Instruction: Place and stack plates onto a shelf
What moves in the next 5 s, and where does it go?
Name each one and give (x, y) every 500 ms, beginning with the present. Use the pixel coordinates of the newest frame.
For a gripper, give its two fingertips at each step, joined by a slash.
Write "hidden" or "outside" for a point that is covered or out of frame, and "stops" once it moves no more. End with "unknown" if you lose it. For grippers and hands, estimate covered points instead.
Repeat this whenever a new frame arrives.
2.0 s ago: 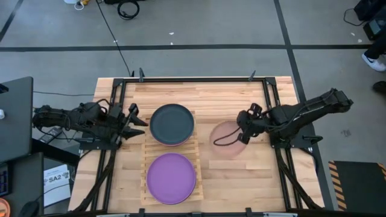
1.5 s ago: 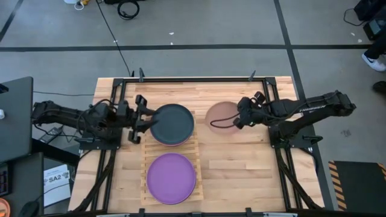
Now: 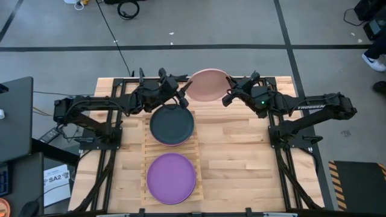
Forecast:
pink plate: (208, 85) (207, 84) (204, 83) (205, 85) (205, 86) (206, 92) (201, 113) (187, 145) (175, 167) (173, 175) (172, 178)
robot's left gripper: (188, 75)/(192, 81) (188, 76)/(190, 79) (188, 76)/(189, 76) (188, 77)/(189, 77) (188, 76)/(189, 77) (189, 79)/(189, 80) (187, 96)/(187, 96) (173, 126)/(173, 127) (160, 152)/(161, 153) (160, 162)/(160, 162) (160, 163)/(161, 163)
robot's right gripper: (228, 77)/(228, 77) (226, 77)/(227, 77) (224, 79)/(225, 78) (222, 81)/(225, 78) (224, 82)/(232, 74) (240, 88)/(247, 77) (250, 93)/(256, 82) (243, 106)/(247, 94) (240, 110)/(243, 99) stops

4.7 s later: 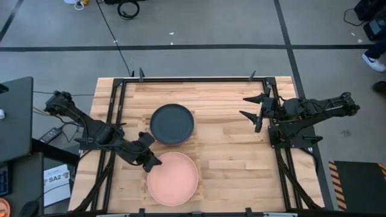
robot's left gripper: (160, 163)/(161, 163) (159, 162)/(159, 162) (159, 162)/(159, 162) (158, 161)/(160, 163) (156, 160)/(158, 163) (150, 161)/(152, 163) (147, 154)/(148, 157) (163, 125)/(163, 131) (150, 96)/(151, 103) (134, 100)/(134, 105) (135, 105)/(135, 111)
robot's right gripper: (239, 111)/(243, 99) (239, 111)/(243, 99) (239, 111)/(243, 99) (239, 111)/(243, 99) (239, 111)/(243, 100) (239, 112)/(242, 100) (239, 113)/(242, 101) (235, 117)/(236, 105) (239, 121)/(238, 110) (243, 123)/(242, 112) (243, 124)/(242, 115)

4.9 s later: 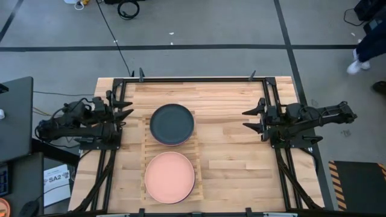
robot's left gripper: (133, 104)/(134, 109) (142, 113)/(142, 119) (146, 116)/(146, 122) (147, 117)/(147, 123) (148, 121)/(148, 127) stops

